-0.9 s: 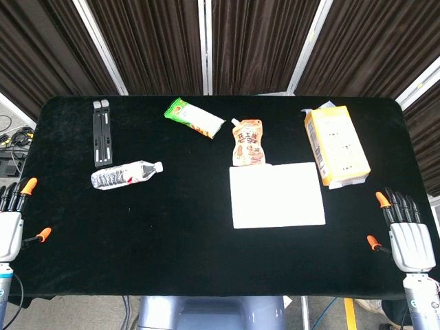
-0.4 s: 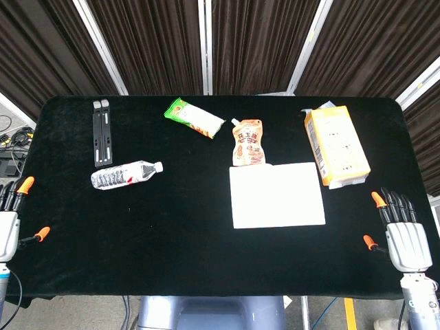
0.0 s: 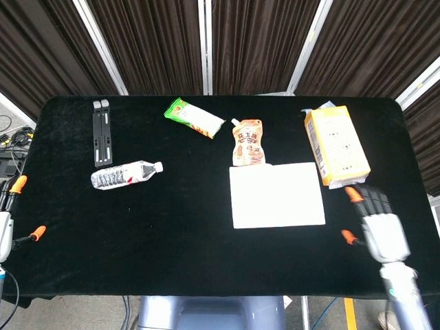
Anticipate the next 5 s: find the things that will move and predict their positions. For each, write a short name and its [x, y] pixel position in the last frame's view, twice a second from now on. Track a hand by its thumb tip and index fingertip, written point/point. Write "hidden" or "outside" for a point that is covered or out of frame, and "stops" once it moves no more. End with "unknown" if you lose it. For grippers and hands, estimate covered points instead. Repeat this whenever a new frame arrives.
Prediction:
notebook with orange cover: [277, 195] [277, 195] [277, 195] [277, 195] [277, 195] [277, 195] [277, 186] [279, 180] [291, 176] [298, 176] [299, 178]
orange spouted pouch: [248, 143] [248, 143] [248, 143] [248, 143] [248, 143] [248, 142] [248, 135] [248, 132] stops
left robot hand: [45, 228]/[25, 177] [36, 226]/[12, 176] [37, 225]/[14, 174] [38, 224]/[14, 173] [37, 224]/[11, 173] [34, 224]/[5, 173] [35, 223]/[5, 172] [36, 223]/[7, 172] [37, 223]/[8, 172] [38, 223]/[9, 172] [39, 225]/[13, 174]
right robot hand: [343, 231]/[346, 188] [278, 235]/[277, 193] [263, 236]/[260, 197] [259, 232]/[255, 195] [258, 229]/[254, 192] [258, 227]/[255, 190] [260, 213]/[257, 183] [264, 204]/[262, 175] [277, 197]/[283, 166] [299, 189]/[311, 157] [315, 194]/[329, 158]

